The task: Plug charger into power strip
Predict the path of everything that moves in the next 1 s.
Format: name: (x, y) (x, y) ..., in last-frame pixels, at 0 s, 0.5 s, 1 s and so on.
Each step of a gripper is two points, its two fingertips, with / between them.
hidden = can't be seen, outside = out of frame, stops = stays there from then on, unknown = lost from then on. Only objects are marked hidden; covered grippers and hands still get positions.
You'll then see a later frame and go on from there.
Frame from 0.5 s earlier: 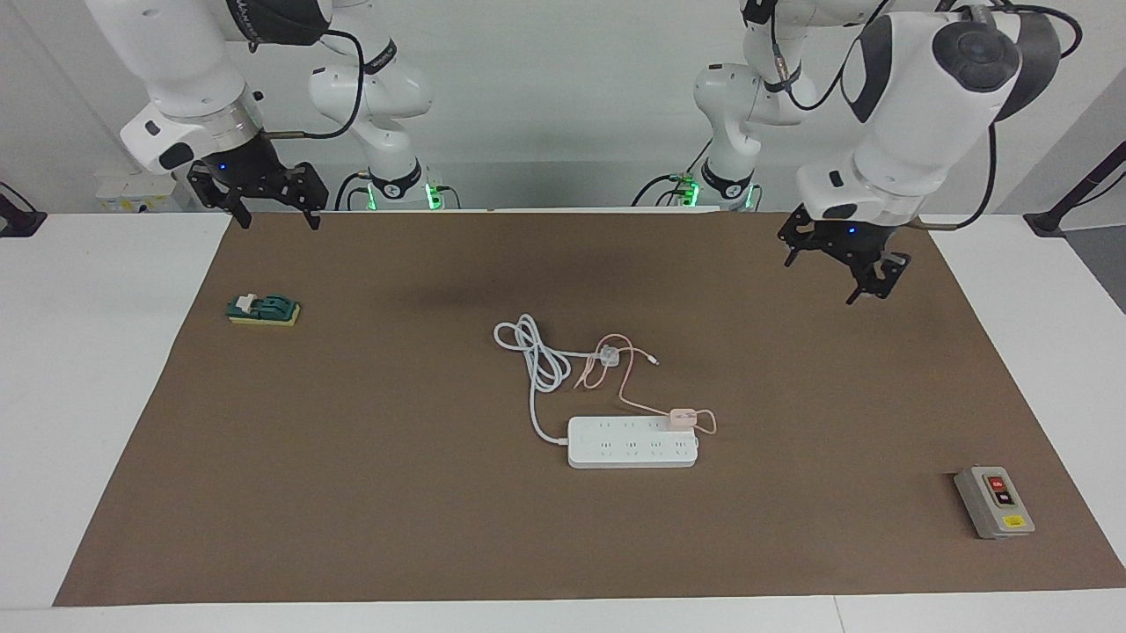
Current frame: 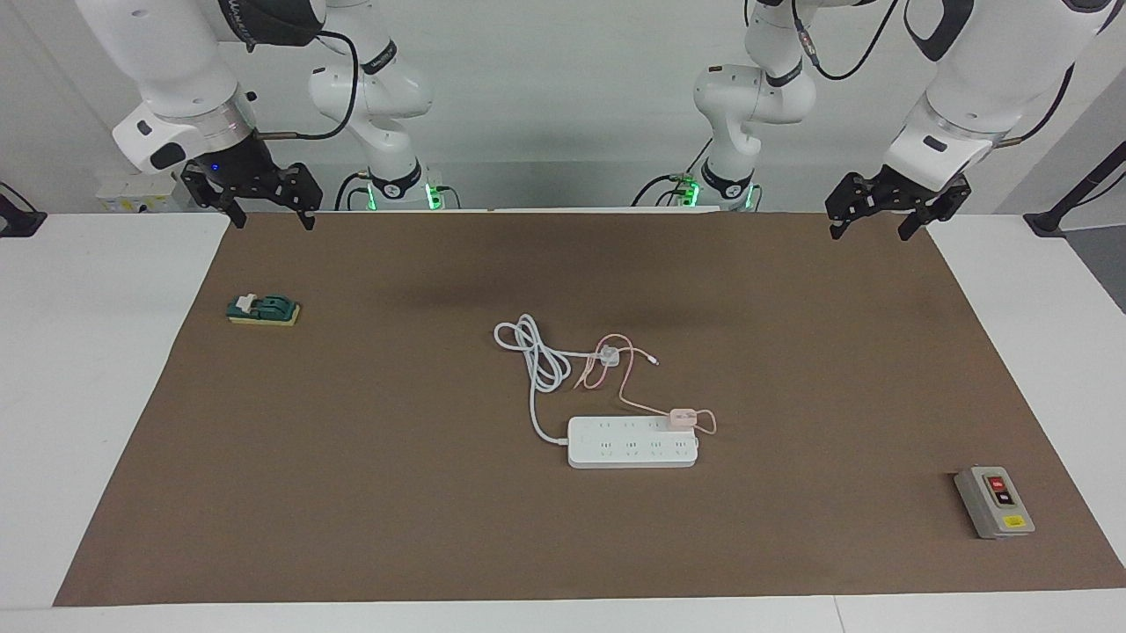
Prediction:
robot's left gripper: (839, 232)/(901, 232) (843, 212)/(904, 209) (870, 189)/(927, 183)

